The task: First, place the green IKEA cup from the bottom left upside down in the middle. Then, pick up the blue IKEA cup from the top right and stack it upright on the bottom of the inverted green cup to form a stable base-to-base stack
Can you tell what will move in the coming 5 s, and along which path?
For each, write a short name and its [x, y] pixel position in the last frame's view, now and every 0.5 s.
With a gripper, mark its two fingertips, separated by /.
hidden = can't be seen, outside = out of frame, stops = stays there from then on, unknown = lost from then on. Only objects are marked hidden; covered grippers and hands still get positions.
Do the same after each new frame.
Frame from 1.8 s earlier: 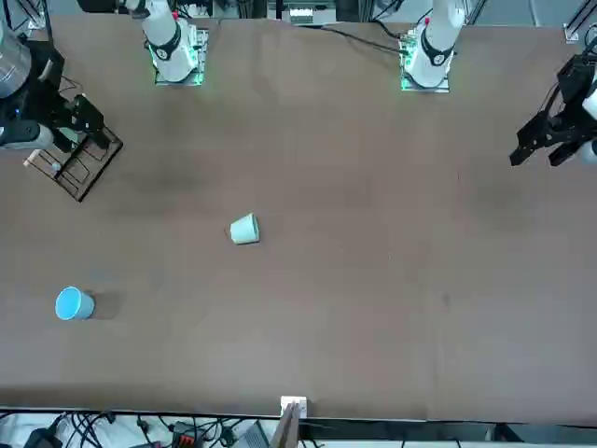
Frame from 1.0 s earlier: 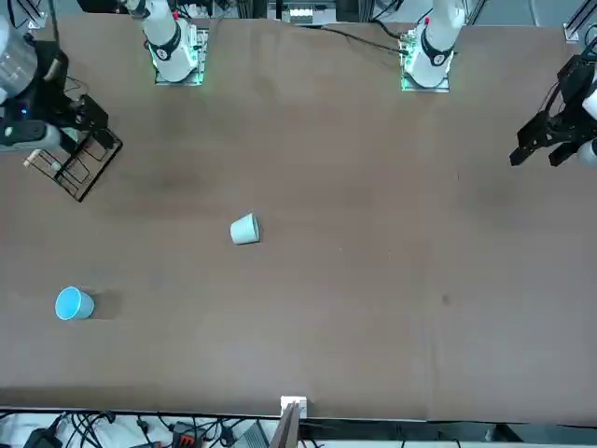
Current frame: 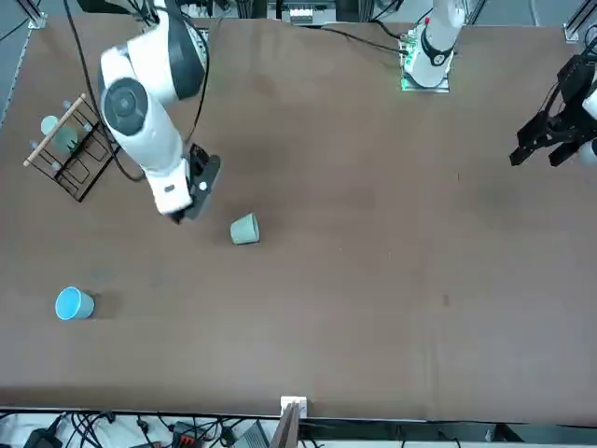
left gripper: [202, 175]/[188, 212] [214, 196]/[208, 233] [225, 211]/[226, 249] [230, 213]/[234, 249] [231, 213]/[235, 249] [232, 214]/[237, 249] [234, 214]/[239, 248] [236, 214]/[242, 247] [242, 212]/[248, 247] [244, 215]/[249, 244] [244, 217]/[249, 243]

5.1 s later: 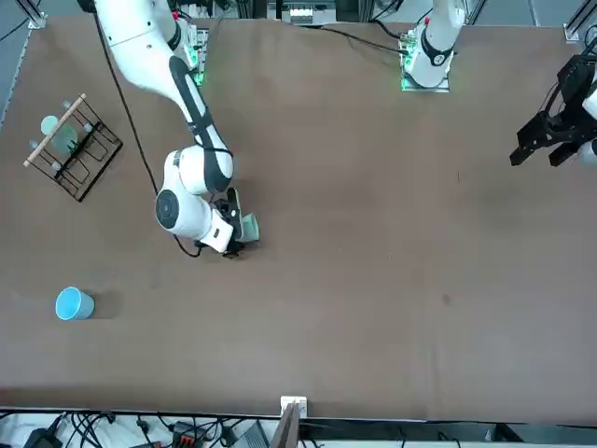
pale green cup: [245, 230] [222, 235] [193, 236] hidden [118, 213] [130, 210] [136, 211] [144, 210] [151, 212] [154, 216] [155, 218]
left gripper: [244, 217]/[249, 243] [222, 222]/[225, 248] [182, 222]/[181, 248] [138, 217]/[130, 241] [125, 204]/[113, 228] [138, 199]/[124, 221] [143, 200]/[129, 222] [151, 199]/[137, 222] [157, 200]/[143, 223] [161, 201]/[144, 227] [156, 200]/[136, 230]

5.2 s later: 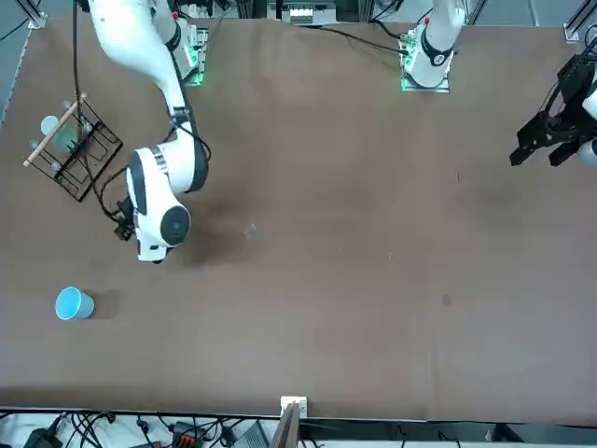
blue cup: [75, 304] [75, 304] [75, 304] [75, 304] [75, 304] [75, 304] [75, 304] [71, 301] [71, 277] [92, 233] [118, 210]
left gripper: [149, 199]/[129, 229] [132, 204]/[107, 234] [97, 238]/[68, 262] [82, 267]/[53, 288] [89, 292]/[62, 314] [92, 293]/[66, 315] [89, 296]/[70, 314] [84, 292]/[65, 311] [83, 266]/[63, 286] [105, 224]/[81, 240] [132, 203]/[107, 217]

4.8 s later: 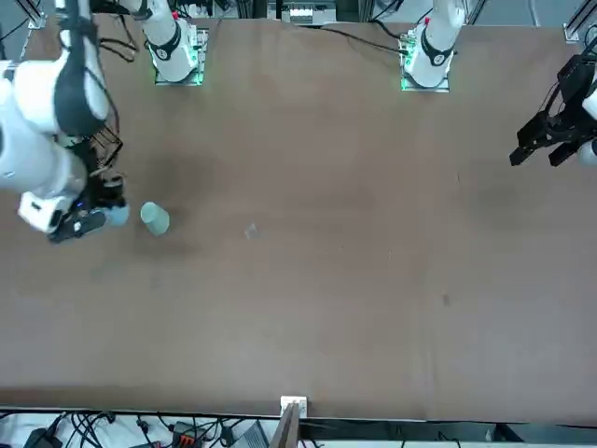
blue cup: [110, 212] [126, 208] [134, 205] [137, 203] [139, 202] stops
left gripper: [124, 203]/[99, 218] [139, 202]/[114, 215] [148, 200]/[124, 212] [150, 198]/[126, 210] [153, 197]/[129, 208] [153, 197]/[129, 208] [154, 198]/[129, 209] [155, 198]/[131, 209] [159, 197]/[128, 210] [160, 197]/[125, 210] [151, 195]/[115, 207]

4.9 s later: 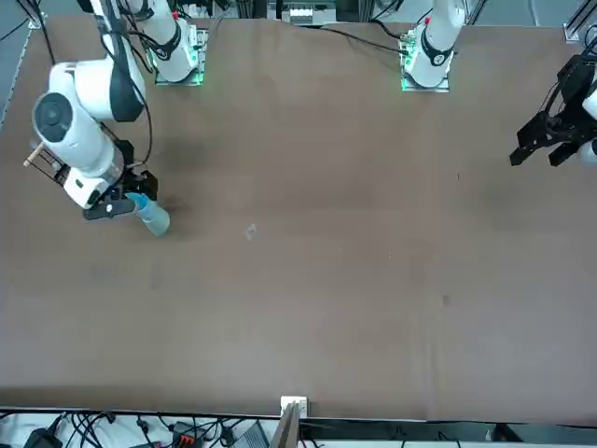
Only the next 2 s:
left gripper: [155, 197]/[119, 209] [139, 191]/[102, 200] [127, 180]/[89, 188] [115, 168]/[77, 174] [109, 162]/[71, 167]

